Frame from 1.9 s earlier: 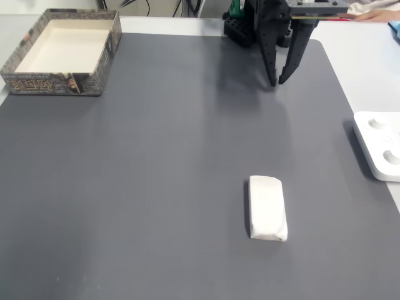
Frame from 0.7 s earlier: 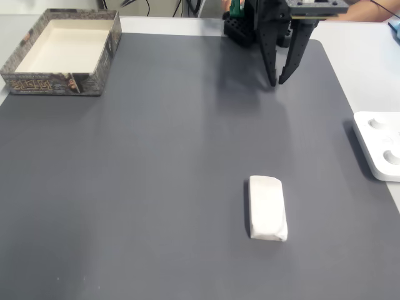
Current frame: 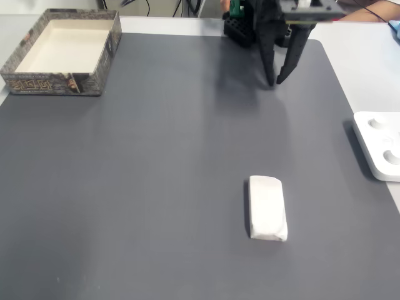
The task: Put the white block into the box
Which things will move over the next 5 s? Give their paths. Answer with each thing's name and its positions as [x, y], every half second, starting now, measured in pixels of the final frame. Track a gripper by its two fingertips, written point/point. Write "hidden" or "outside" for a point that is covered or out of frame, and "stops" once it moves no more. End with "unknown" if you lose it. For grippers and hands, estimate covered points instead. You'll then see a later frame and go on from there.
black robot gripper: [271, 86]/[278, 84] [269, 66]/[276, 64] [272, 78]/[280, 76] [274, 95]/[283, 93] [271, 135]/[279, 133] [268, 166]/[277, 164] [261, 186]/[270, 185] [259, 198]/[269, 196] [255, 200]/[272, 197] [245, 198]/[295, 194] [238, 194]/[306, 188]

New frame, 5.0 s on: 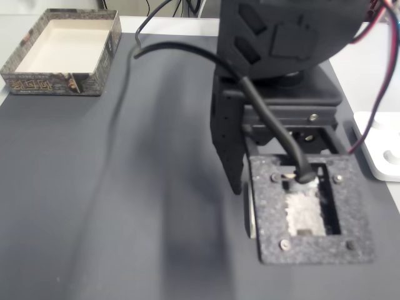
black robot gripper: [238, 194]/[306, 188] [238, 194]/[308, 188] [241, 195]/[311, 189] [240, 201]/[307, 195] [239, 207]/[303, 201] [238, 210]/[301, 204] [238, 211]/[298, 206] [238, 211]/[292, 206] [238, 211]/[286, 207] [241, 212]/[285, 208] [245, 213]/[285, 209]

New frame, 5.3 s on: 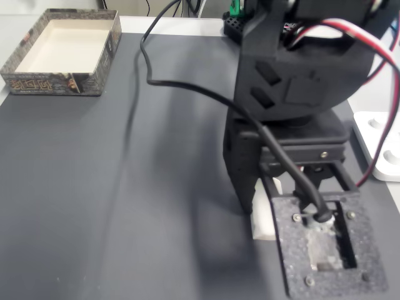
white block: [269, 209] [270, 209] [271, 203] [259, 162] [212, 82] [138, 2] [93, 2] [79, 18] [66, 33] [67, 48] [65, 50]
black robot gripper: [248, 213]/[286, 209] [250, 214]/[287, 210] [252, 209]/[287, 205] [240, 168]/[275, 164] [194, 85]/[230, 84] [124, 0]/[158, 6] [78, 0]/[111, 7] [66, 15]/[96, 23] [54, 30]/[82, 39] [54, 45]/[81, 54] [51, 47]/[79, 56]

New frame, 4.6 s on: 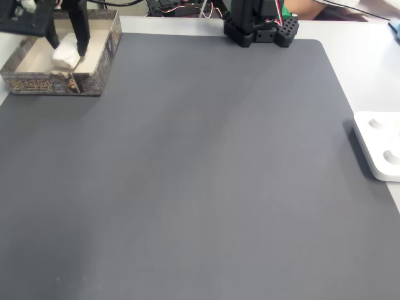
white block: [68, 51] [64, 49] [64, 55] [64, 59] stops
black robot gripper: [56, 48]/[82, 56] [50, 47]/[79, 56] [41, 40]/[83, 49] [36, 28]/[88, 40] [60, 10]/[104, 25] [150, 35]/[164, 37] [252, 59]/[260, 57] [283, 66]/[292, 63] [283, 71]/[291, 68] [280, 77]/[287, 74] [277, 83]/[284, 81]

